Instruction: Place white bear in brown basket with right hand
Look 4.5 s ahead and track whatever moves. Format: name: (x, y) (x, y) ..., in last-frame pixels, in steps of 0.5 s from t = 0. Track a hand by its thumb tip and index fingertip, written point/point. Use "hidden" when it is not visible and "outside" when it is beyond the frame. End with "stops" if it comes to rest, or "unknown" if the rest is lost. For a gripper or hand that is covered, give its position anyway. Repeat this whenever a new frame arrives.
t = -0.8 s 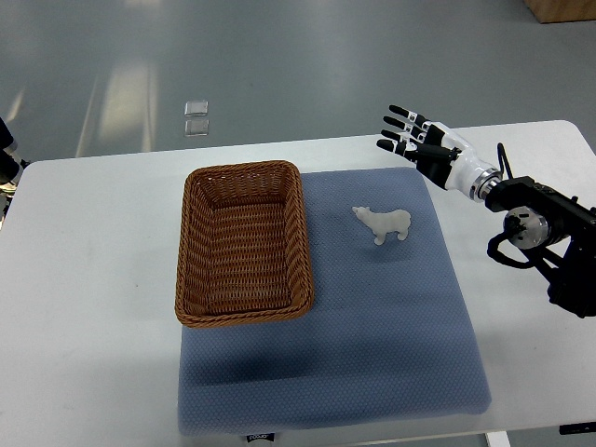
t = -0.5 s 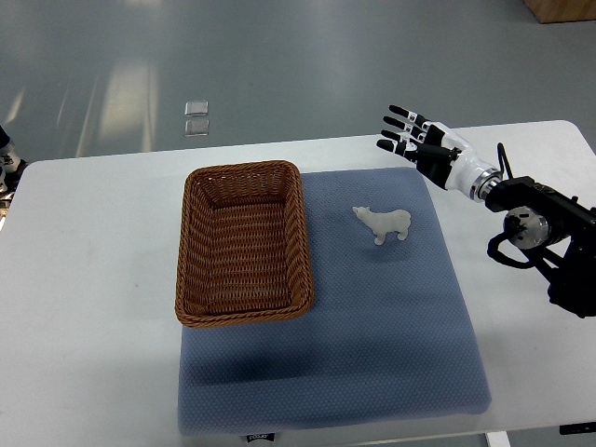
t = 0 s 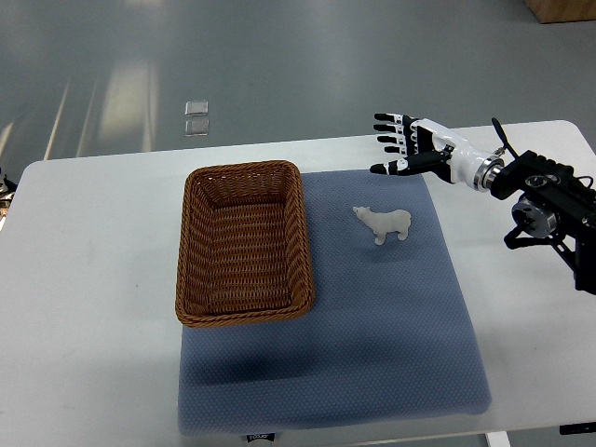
white toy bear: (383, 223) (383, 223) (383, 223) (383, 223) (353, 207) (305, 181) (259, 193) (232, 240) (228, 256) (228, 256)
right robot hand: (372, 170)/(375, 116) (391, 216)/(368, 161) (391, 232)/(366, 182) (386, 239)/(364, 199) (355, 226)/(335, 188) (307, 198)/(289, 161) (262, 210)/(243, 174) (240, 252)/(211, 210) (258, 235)/(222, 179) (324, 159)/(328, 111)

